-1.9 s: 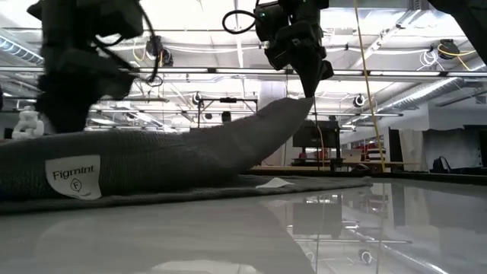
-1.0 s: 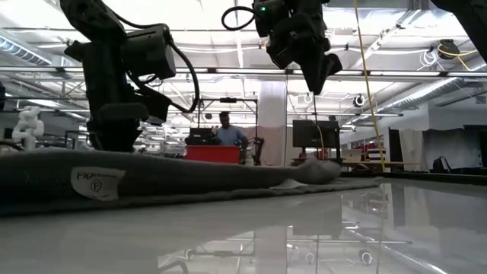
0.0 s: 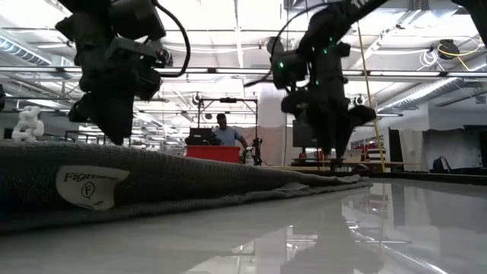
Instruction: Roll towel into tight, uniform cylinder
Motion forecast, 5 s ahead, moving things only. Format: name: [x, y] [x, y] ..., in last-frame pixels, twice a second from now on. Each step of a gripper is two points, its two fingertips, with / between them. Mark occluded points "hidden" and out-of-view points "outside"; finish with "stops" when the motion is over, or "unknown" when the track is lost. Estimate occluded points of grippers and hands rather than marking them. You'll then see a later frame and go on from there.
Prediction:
gray towel: [148, 184] [151, 185] [157, 186] [160, 187] [160, 187] [164, 189] [173, 193] [183, 191] [194, 186] stops
robot's left gripper: [119, 143]/[126, 135] [123, 146]/[127, 140] [91, 180]/[95, 176] [120, 136]/[127, 126] [98, 87]/[98, 66] [80, 180]/[86, 169] [68, 183]/[78, 167] [223, 35]/[230, 7] [115, 88]/[107, 69] [48, 134]/outside [33, 161]/outside
robot's right gripper: [329, 154]/[340, 156] [335, 184]/[343, 185] [332, 138]/[341, 141] [318, 104]/[327, 109] [325, 89]/[330, 98] [317, 155]/[319, 156] [322, 193]/[323, 193] [302, 177]/[302, 177] [298, 129]/[298, 129] [300, 92]/[300, 92] [315, 85]/[315, 85]

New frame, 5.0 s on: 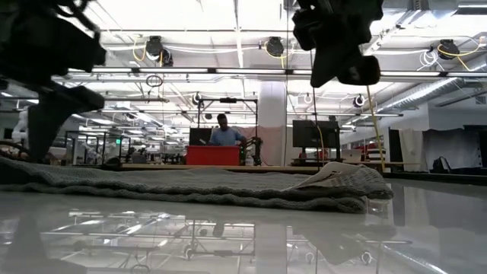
gray towel: [194, 186] [194, 186] [194, 186] [194, 186] [194, 186] [194, 186] [196, 187] [190, 188] [179, 190] [163, 190] [159, 189]
robot's left gripper: [33, 161]/outside [34, 161]/outside [32, 138]/[13, 126] [42, 121]/[67, 105] outside/[26, 145] outside/[21, 162] outside/[16, 183] outside outside outside outside
robot's right gripper: [315, 85]/[315, 85] [308, 73]/[308, 73] [308, 71]/[308, 71] [330, 84]/[330, 84] [328, 84]/[328, 84] [328, 83]/[328, 83] [321, 82]/[321, 82] [282, 67]/[282, 67] [272, 49]/[272, 49] [259, 62]/[259, 62] [237, 98]/[239, 102]

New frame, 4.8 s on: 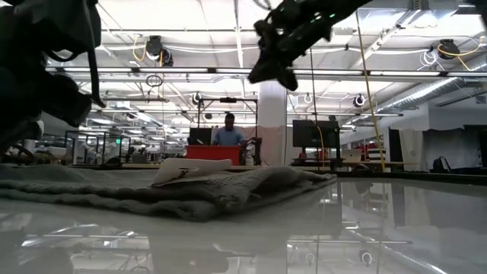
gray towel: [156, 190] [164, 187] [172, 185] [175, 183] [177, 183] [177, 183] [177, 183] [178, 183] [177, 183] [173, 182] [170, 180]
robot's left gripper: outside [2, 191]/[1, 191] [37, 185]/[37, 185] [61, 184]/[60, 184] [67, 183]/[66, 183] [67, 183]/[67, 183] [72, 183]/[71, 183] [79, 182]/[79, 182] [76, 182]/[76, 182] [80, 182]/[80, 182] [80, 179]/[80, 180]
robot's right gripper: [247, 79]/[248, 82] [231, 130]/[234, 133] [226, 137]/[229, 140] [235, 159]/[240, 161] [251, 164]/[256, 167] [256, 158]/[260, 161] [243, 92]/[247, 96] [265, 114]/[270, 117] [308, 175]/[311, 176] [327, 190]/[328, 190] [359, 197]/[359, 197]

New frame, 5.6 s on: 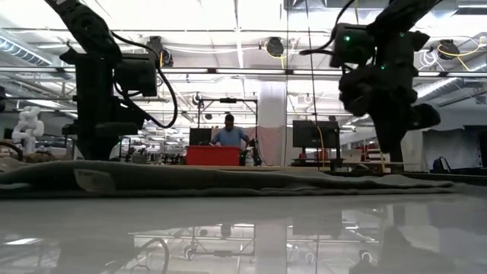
gray towel: [209, 181] [209, 181] [209, 181] [209, 181] [209, 181] [209, 181] [212, 182] [229, 168] [249, 150] [250, 139] [233, 139]
robot's left gripper: [98, 178]/[99, 178] [101, 178]/[101, 178] [100, 178]/[101, 178] [99, 179]/[99, 179] [99, 179]/[99, 179] [99, 179]/[100, 179] [94, 178]/[94, 178] [115, 152]/[115, 152] [141, 93]/[141, 93] [134, 83]/[134, 83] [134, 86]/[134, 86]
robot's right gripper: [383, 150]/[385, 151] [316, 144]/[325, 151] [300, 159]/[311, 164] [301, 161]/[308, 165] [304, 167]/[309, 171] [309, 177]/[314, 180] [312, 175]/[313, 175] [316, 140]/[316, 140] [344, 113]/[344, 113] [346, 91]/[346, 91] [348, 125]/[348, 125]

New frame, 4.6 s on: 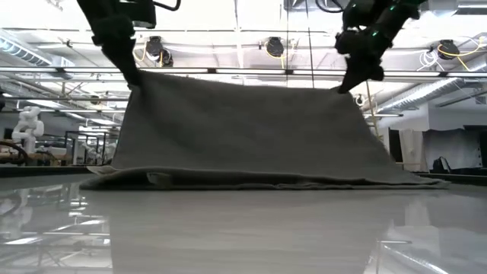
gray towel: [250, 137] [228, 140] [226, 144] [230, 153] [223, 160] [234, 171] [239, 175] [239, 175] [238, 175] [224, 169] [217, 167]
robot's left gripper: [138, 84]/[138, 84] [131, 86]/[131, 86] [121, 90]/[121, 89] [124, 110]/[124, 110] [123, 111]/[122, 110] [97, 96]/[94, 84] [90, 139]/[114, 126] [68, 167]/[98, 154] [99, 157]/[100, 156] [115, 114]/[116, 112] [115, 94]/[117, 93]
robot's right gripper: [339, 94]/[339, 94] [352, 130]/[352, 130] [365, 141]/[365, 141] [381, 145]/[382, 146] [391, 143]/[392, 148] [381, 137]/[386, 144] [373, 136]/[378, 144] [369, 136]/[374, 143] [364, 133]/[371, 141] [353, 125]/[357, 135] [313, 94]/[319, 109]

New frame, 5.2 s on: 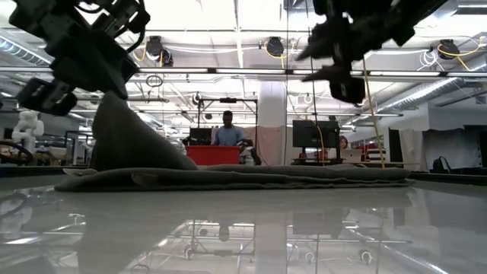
gray towel: [215, 166] [215, 166] [215, 165] [215, 165] [215, 165] [215, 165] [215, 164] [215, 164] [209, 157] [203, 150] [201, 148]
robot's left gripper: [121, 98]/[123, 97] [133, 100]/[134, 99] [143, 93]/[144, 92] [146, 89]/[147, 87] [140, 96]/[141, 95] [139, 96]/[140, 94] [142, 94]/[143, 92] [142, 94]/[143, 92] [152, 70]/[153, 68] [134, 61]/[135, 58] [112, 35]/outside
robot's right gripper: [296, 61]/[301, 79] [285, 92]/[287, 97] [236, 142]/[236, 143] [237, 175]/[238, 175] [233, 159]/[233, 159] [230, 168]/[230, 168] [215, 156]/[215, 156] [225, 171]/[225, 171] [235, 184]/[235, 184] [241, 187]/[241, 187] [242, 187]/[242, 187]

